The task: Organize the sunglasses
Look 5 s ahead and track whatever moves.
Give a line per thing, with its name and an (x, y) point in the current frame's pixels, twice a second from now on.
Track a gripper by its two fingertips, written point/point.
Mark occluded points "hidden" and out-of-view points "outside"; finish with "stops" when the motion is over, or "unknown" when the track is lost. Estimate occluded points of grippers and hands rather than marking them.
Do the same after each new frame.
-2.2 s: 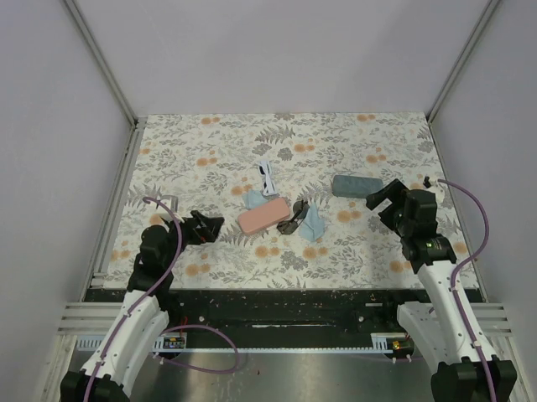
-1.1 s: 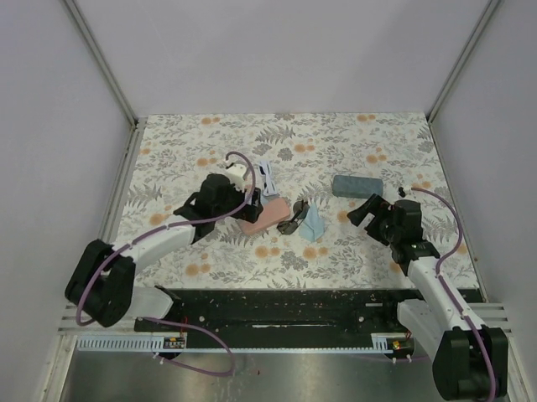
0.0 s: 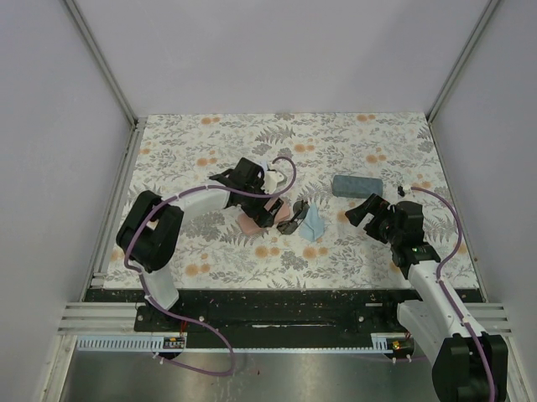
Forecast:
pink glasses case: (263, 216) (265, 217) (276, 193) (286, 178) (293, 175) (293, 175) (292, 179) (282, 191) (237, 188) (221, 209) (223, 210)
robot's left gripper: (257, 208)/(272, 225) (258, 210)/(271, 223) (269, 188)/(283, 192) (288, 173)/(288, 167) (295, 178)/(291, 171) (295, 179)/(293, 174) (278, 179)/(293, 178) (271, 191)/(288, 190) (218, 180)/(240, 181) (205, 197)/(230, 206) (206, 196)/(229, 193)
robot's right gripper: (347, 213)/(366, 224) (347, 213)/(366, 224) (323, 210)/(335, 215) (305, 186)/(307, 184) (293, 188)/(294, 185) (288, 191)/(290, 190) (291, 191)/(302, 194) (293, 192)/(311, 197) (304, 198)/(324, 202) (306, 205)/(327, 209) (306, 208)/(326, 212)

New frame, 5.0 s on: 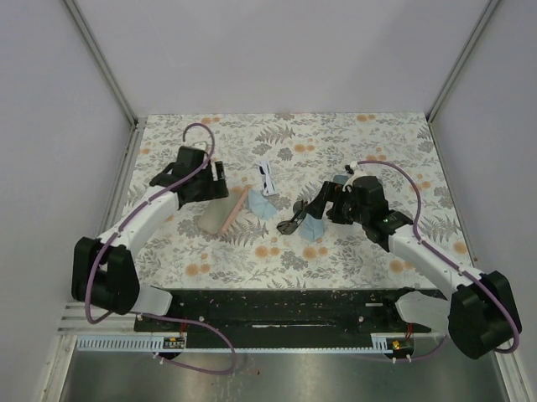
pink glasses case: (223, 210) (229, 214) (228, 210) (221, 204) (212, 200) (214, 203) stops
light blue cleaning cloth: (260, 203) (260, 203) (260, 203) (260, 203) (260, 203) (260, 203) (260, 203) (264, 208) (275, 224) (282, 238) (285, 242)
robot's left gripper: (206, 197)/(228, 193) (209, 202)/(227, 198) (204, 206)/(223, 200) (204, 205)/(207, 204) (191, 206)/(196, 205) (193, 197)/(219, 193) (193, 184)/(219, 178) (197, 186)/(222, 179) (230, 201)/(251, 200) (257, 208)/(273, 210) (271, 221)/(283, 223)
robot's right gripper: (306, 209)/(326, 212) (302, 211)/(320, 215) (300, 211)/(318, 215) (298, 210)/(316, 214) (285, 206)/(304, 209) (275, 204)/(286, 204) (271, 207)/(279, 206) (273, 214)/(273, 214) (288, 228)/(288, 228) (294, 251)/(299, 251) (299, 243)/(307, 243)

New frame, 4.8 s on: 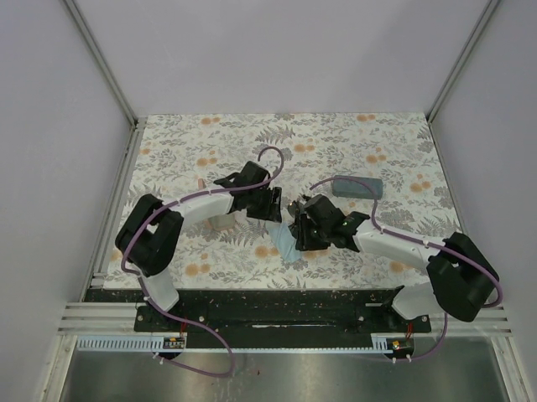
dark aviator sunglasses: (296, 219) (296, 219) (295, 220) (295, 220) (298, 183) (300, 174) stops
robot's left gripper: (268, 218)/(281, 220) (281, 225)/(281, 225) (271, 233)/(271, 233) (271, 231)/(271, 231) (271, 229)/(271, 229) (266, 239)/(266, 239) (265, 240)/(265, 240) (262, 245)/(262, 245) (257, 249)/(257, 249) (242, 248)/(254, 249) (240, 245)/(252, 246)
robot's right gripper: (296, 247)/(305, 246) (302, 237)/(310, 237) (295, 218)/(304, 219) (295, 217)/(298, 217) (297, 176)/(304, 178) (297, 213)/(306, 213) (292, 244)/(300, 243) (293, 251)/(299, 250) (297, 251)/(297, 251) (299, 250)/(299, 250) (287, 237)/(293, 236)

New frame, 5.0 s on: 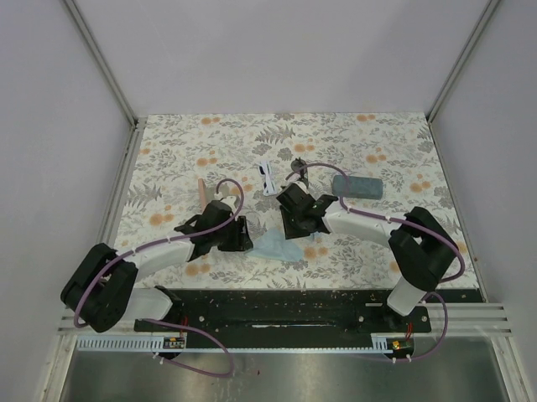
light blue cleaning cloth: (276, 246) (276, 246) (276, 246) (276, 246) (275, 245) (278, 231) (289, 226) (292, 222) stops
robot's left gripper: (240, 245)/(252, 245) (242, 247)/(250, 247) (236, 251)/(243, 250) (235, 250)/(242, 250) (236, 252)/(243, 252) (240, 241)/(246, 240) (250, 222)/(259, 222) (254, 216)/(265, 217) (260, 209)/(270, 211) (263, 205)/(274, 209) (271, 206)/(276, 207)
robot's right gripper: (287, 236)/(293, 235) (275, 231)/(285, 228) (271, 226)/(281, 223) (270, 230)/(275, 228) (272, 230)/(272, 230) (274, 216)/(274, 216) (283, 216)/(283, 216) (295, 203)/(295, 203) (300, 202)/(300, 202) stops

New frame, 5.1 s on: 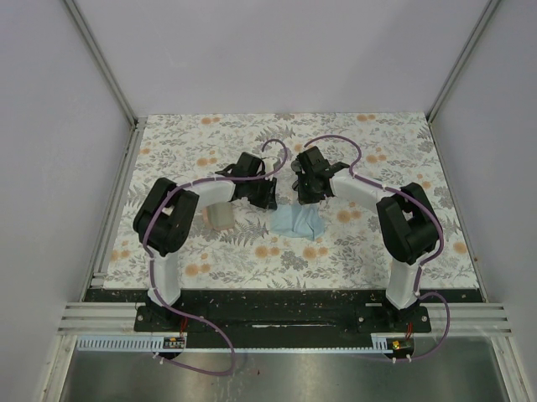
light blue cleaning cloth: (293, 220) (293, 220) (293, 219) (293, 219) (293, 219) (293, 219) (291, 217) (285, 212) (284, 210) (283, 208) (278, 203)
robot's left gripper: (273, 207)/(277, 208) (276, 208)/(276, 208) (270, 199)/(272, 200) (263, 205)/(275, 207) (272, 206)/(278, 208) (278, 207)/(278, 207) (274, 209)/(274, 209) (271, 196)/(271, 196) (266, 202)/(266, 202) (260, 205)/(260, 205) (257, 200)/(257, 200)
robot's right gripper: (302, 202)/(302, 202) (302, 202)/(302, 202) (299, 200)/(299, 200) (299, 200)/(299, 200) (299, 200)/(299, 200) (299, 200)/(299, 200) (299, 200)/(299, 200) (295, 194)/(295, 194) (291, 191)/(291, 191) (284, 194)/(284, 194) (277, 178)/(277, 178)

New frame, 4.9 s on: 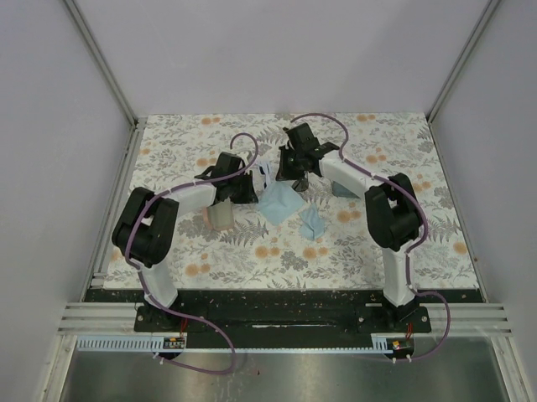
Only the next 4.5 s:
light blue cleaning cloth: (279, 203) (269, 206) (263, 207) (261, 207) (261, 207) (267, 220) (269, 240) stops
robot's left gripper: (257, 200)/(257, 200) (245, 209)/(245, 209) (241, 205)/(241, 205) (240, 208)/(240, 208) (241, 208)/(241, 208) (247, 225)/(247, 225) (241, 248)/(252, 247) (242, 215)/(256, 215) stops
robot's right gripper: (277, 179)/(277, 179) (262, 188)/(267, 187) (278, 195)/(290, 195) (273, 211)/(273, 211) (271, 216)/(271, 216) (281, 231)/(281, 231) (298, 255)/(298, 255) (292, 236)/(298, 235) (289, 232)/(295, 231) (290, 229)/(294, 229)

